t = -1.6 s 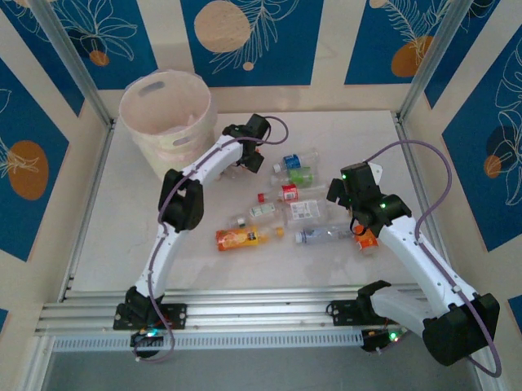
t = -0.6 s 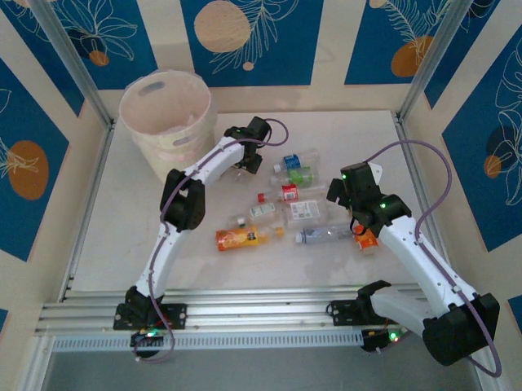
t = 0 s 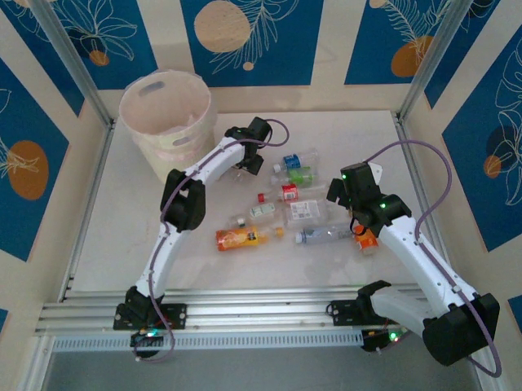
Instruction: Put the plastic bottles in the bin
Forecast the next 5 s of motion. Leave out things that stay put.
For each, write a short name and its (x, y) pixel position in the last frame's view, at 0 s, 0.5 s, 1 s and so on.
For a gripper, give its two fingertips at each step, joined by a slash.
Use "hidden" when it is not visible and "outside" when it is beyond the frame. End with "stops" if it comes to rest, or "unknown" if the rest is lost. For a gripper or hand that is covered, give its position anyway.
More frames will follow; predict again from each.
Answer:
clear bottle with orange cap: (244, 162) (244, 162) (244, 163) (245, 163) (247, 164) (248, 154) (250, 144) (258, 127) (245, 92) (189, 94) (182, 103)
robot's left gripper: (239, 162)/(253, 169) (239, 162)/(252, 168) (237, 161)/(254, 169) (237, 163)/(256, 172) (239, 164)/(255, 171) (241, 165)/(253, 170) (246, 151)/(258, 156) (257, 132)/(269, 137) (244, 92)/(259, 99) (190, 85)/(207, 89) (172, 109)/(188, 112)

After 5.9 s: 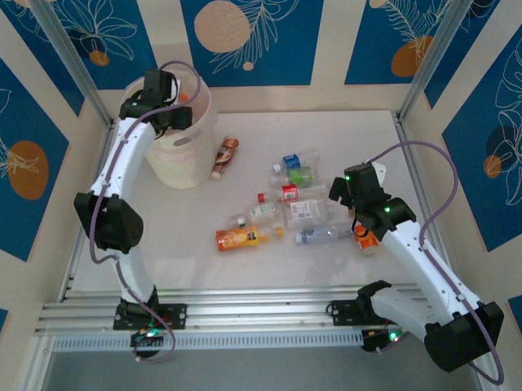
robot's left gripper: (164, 117)/(184, 118) (159, 116)/(187, 118) (145, 95)/(181, 96) (196, 109)/(231, 121) (236, 133)/(266, 149) (241, 149)/(266, 165) (229, 154)/(249, 163) (223, 147)/(240, 151) (222, 145)/(241, 148) (224, 146)/(242, 148) (222, 151)/(243, 154)

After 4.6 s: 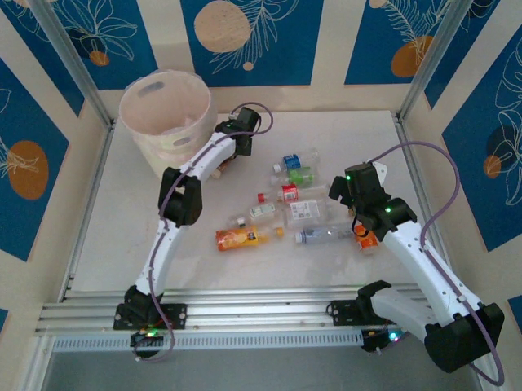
brown coffee bottle: (226, 156) (230, 160) (234, 161) (237, 161) (245, 153) (258, 128) (270, 98) (220, 72) (171, 73) (168, 98) (171, 114)
robot's left gripper: (224, 146)/(241, 148) (222, 153)/(242, 156) (226, 154)/(242, 157) (232, 159)/(247, 162) (241, 150)/(253, 153) (264, 119)/(278, 124) (267, 90)/(282, 96) (205, 52)/(223, 57) (153, 55)/(172, 59) (155, 86)/(174, 91) (157, 100)/(182, 106)

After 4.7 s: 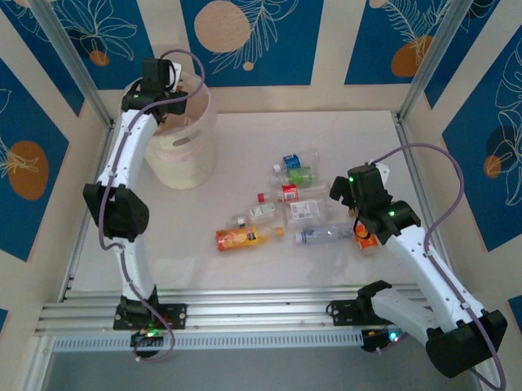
brown coffee bottle: (170, 103) (171, 121) hidden hidden hidden hidden (170, 122) (170, 122) (170, 122) (170, 122) hidden
orange juice bottle with yellow cap: (247, 238) (247, 238) (247, 238) (247, 238) (247, 238) (247, 238) (247, 238) (245, 238) (243, 234) (252, 204) (234, 132)
robot's left gripper: (159, 94)/(178, 99) (155, 101)/(183, 107) (142, 85)/(177, 88) (196, 128)/(228, 142) (224, 183)/(245, 204) (241, 223)/(254, 243) (239, 228)/(251, 247) (234, 230)/(245, 248) (235, 231)/(243, 245) (245, 206)/(255, 220) (237, 121)/(251, 135)

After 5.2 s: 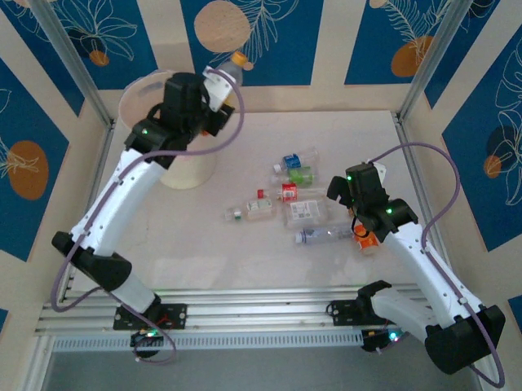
orange juice bottle with yellow cap: (219, 95) (163, 85) (160, 97) (161, 112) stops
robot's left gripper: (210, 94)/(226, 105) (155, 81)/(172, 86) (150, 100)/(166, 105) (149, 106)/(171, 114) (148, 97)/(173, 103) (167, 88)/(200, 96) (228, 158)/(253, 176) (240, 185)/(257, 207) (252, 192)/(266, 216) (256, 197)/(267, 218) (253, 202)/(262, 219)

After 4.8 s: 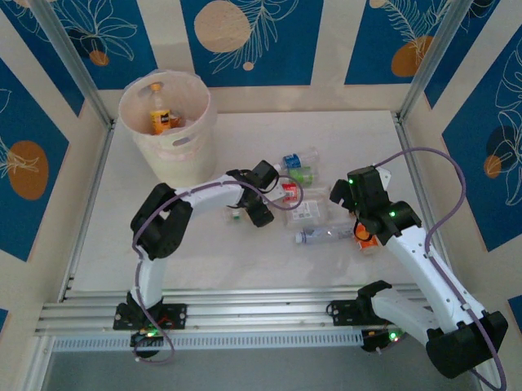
clear bottle with white and green label: (253, 210) (251, 212) (247, 201) (223, 159) (186, 97) (151, 92) (146, 109) (145, 116) (144, 122) hidden (143, 123)
robot's left gripper: (254, 199)/(265, 219) (252, 203)/(260, 218) (248, 201)/(256, 214) (243, 151)/(254, 165) (183, 78)/(202, 85) (140, 72)/(160, 73) (135, 103)/(154, 99) (128, 108)/(156, 100) (131, 100)/(162, 92) (163, 101)/(198, 99) (234, 136)/(263, 152)
robot's right gripper: (342, 189)/(373, 202) (343, 189)/(373, 202) (343, 189)/(374, 202) (343, 188)/(374, 201) (343, 188)/(373, 201) (341, 189)/(372, 202) (341, 189)/(371, 202) (341, 189)/(371, 202) (340, 189)/(371, 202) (342, 200)/(372, 214) (358, 207)/(387, 224)

